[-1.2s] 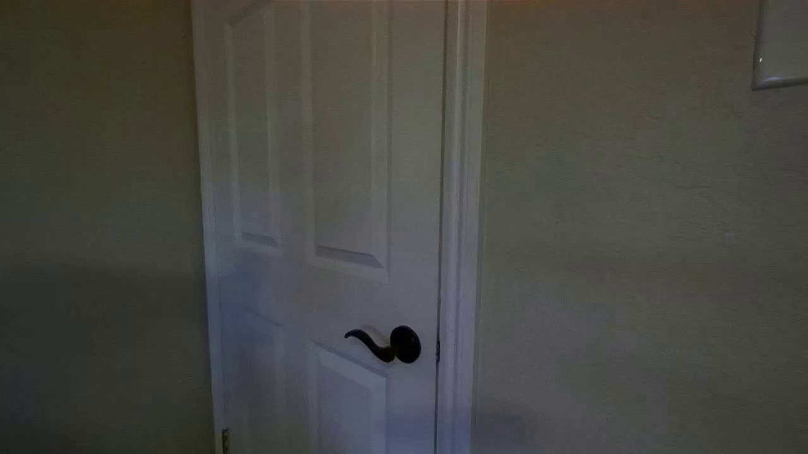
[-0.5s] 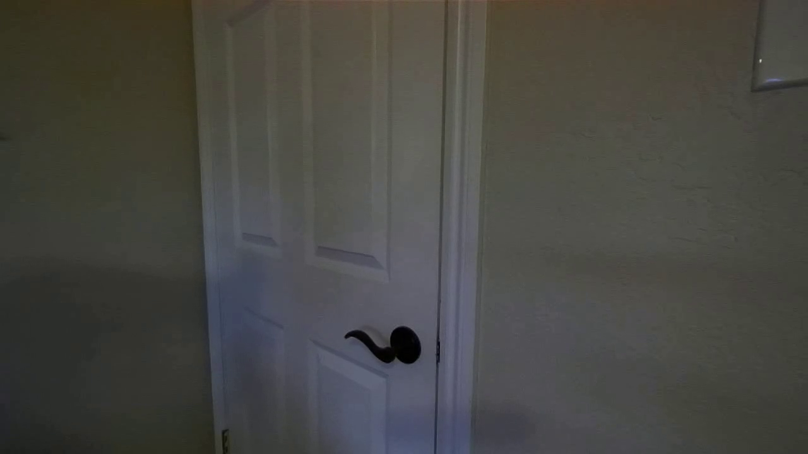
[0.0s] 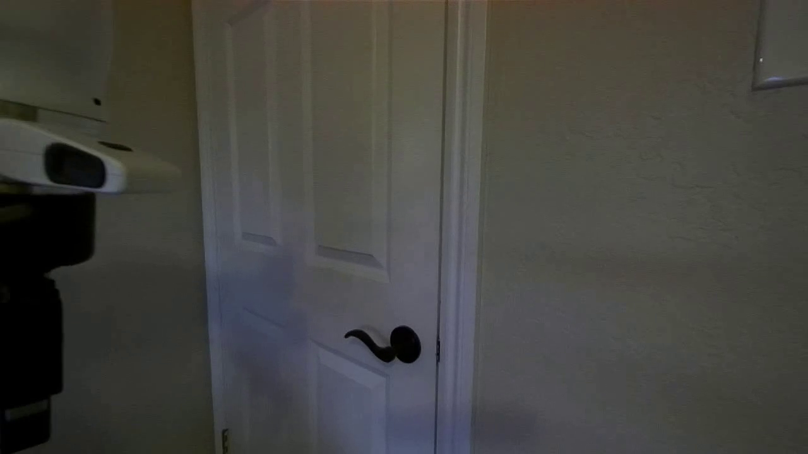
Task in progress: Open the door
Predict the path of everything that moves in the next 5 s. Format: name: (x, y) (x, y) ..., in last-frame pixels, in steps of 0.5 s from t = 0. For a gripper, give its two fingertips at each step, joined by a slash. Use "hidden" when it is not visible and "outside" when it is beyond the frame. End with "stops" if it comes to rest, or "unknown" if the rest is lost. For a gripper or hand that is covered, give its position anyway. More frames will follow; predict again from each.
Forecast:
white paneled door with dark lever handle: (326, 227) (326, 227) (326, 227) (326, 227) (326, 227) (326, 227) (326, 227) (325, 227) (325, 227) (320, 227) (306, 227)
gripper: (29, 442)/(21, 382) (153, 432)/(155, 375) (159, 432)/(163, 374) (236, 436)/(253, 380) (310, 383)/(325, 337) (347, 362)/(358, 320) (361, 352)/(366, 328) (360, 354)/(364, 340) (366, 380)/(368, 372) (358, 397)/(359, 393) (316, 392)/(318, 384)

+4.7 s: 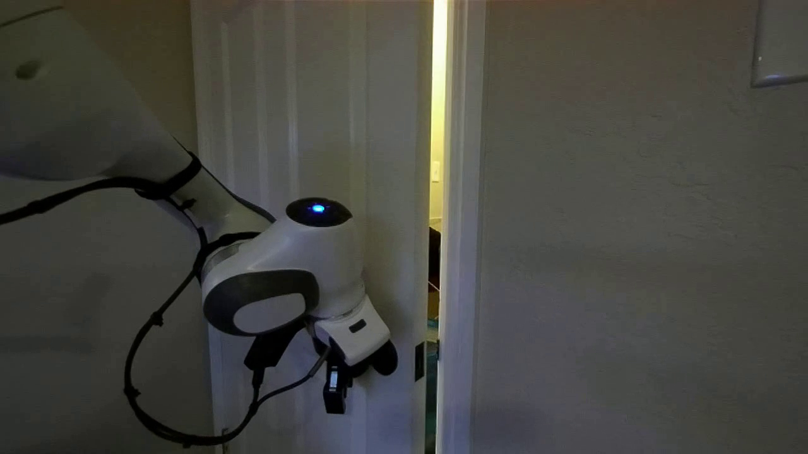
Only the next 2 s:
white paneled door with dark lever handle: (318, 227) (299, 227) (263, 227) (216, 227) (177, 227)
gripper: (347, 392)/(348, 391) (290, 391)/(295, 373) (138, 403)/(158, 351) (51, 422)/(91, 348) outside/(55, 348)

